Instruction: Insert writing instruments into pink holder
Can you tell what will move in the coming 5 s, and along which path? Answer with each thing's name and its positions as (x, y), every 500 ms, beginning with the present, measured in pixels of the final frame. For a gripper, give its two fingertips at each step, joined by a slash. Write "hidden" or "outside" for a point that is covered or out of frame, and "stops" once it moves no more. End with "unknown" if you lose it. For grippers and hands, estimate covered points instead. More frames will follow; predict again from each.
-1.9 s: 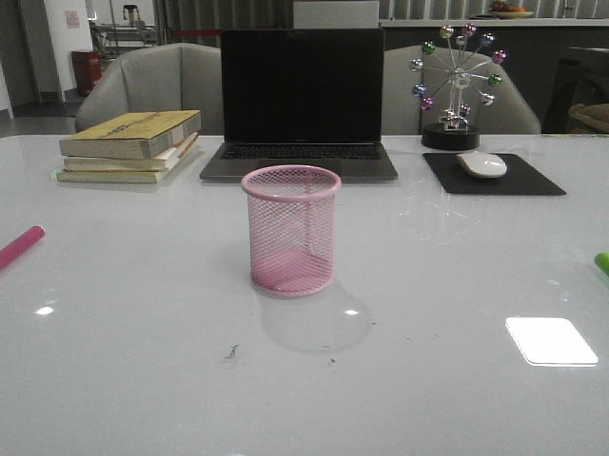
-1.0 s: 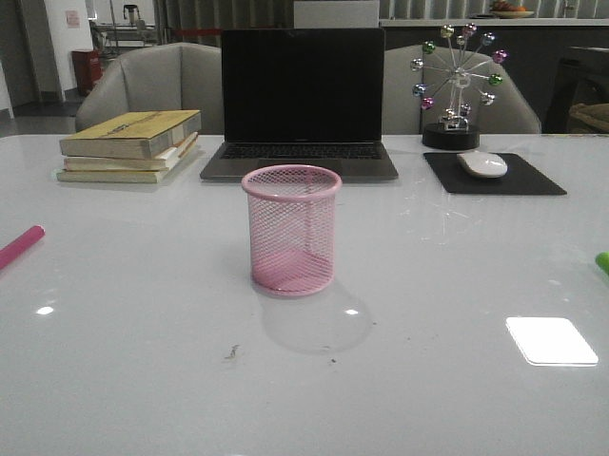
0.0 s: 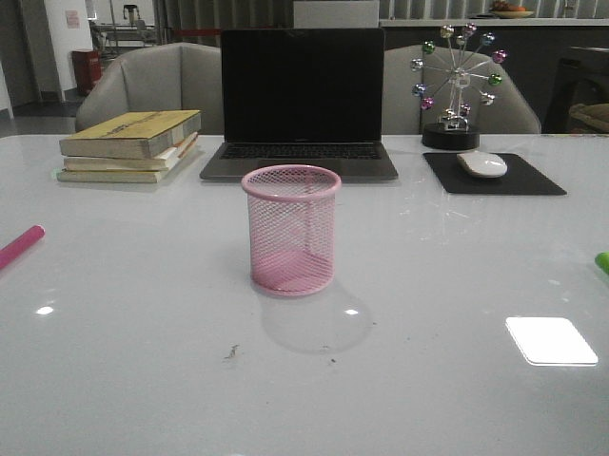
green marker pen: (604, 264) (604, 264) (604, 264) (604, 264) hidden (549, 142) (373, 65) (298, 136) (288, 179) (285, 207) (285, 207)
robot's right gripper: outside outside outside outside (599, 289)/outside (557, 174)/(587, 176) outside (273, 91)/(301, 88) (263, 111)/(320, 104) (409, 95)/(476, 87) (443, 81)/(512, 74)

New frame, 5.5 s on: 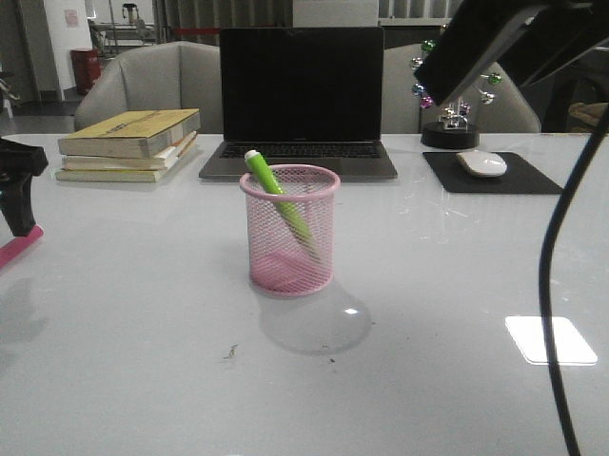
pink marker pen: (17, 248) (17, 248) (17, 248) (13, 251) (20, 210) (103, 73) (259, 49) (292, 141) (308, 212) stops
robot's left gripper: outside/(12, 228) outside/(49, 231) (2, 240)/(56, 241) (16, 245)/(42, 245) (22, 209)/(42, 210) outside outside (302, 100)/(322, 100) (291, 94)/(331, 94) outside outside
robot's right gripper: (442, 81)/(511, 74) (438, 75)/(507, 69) (437, 73)/(506, 67) (434, 69)/(504, 64) (459, 45)/(530, 42) (588, 45)/outside (604, 49)/outside (604, 49)/outside (604, 49)/outside outside outside

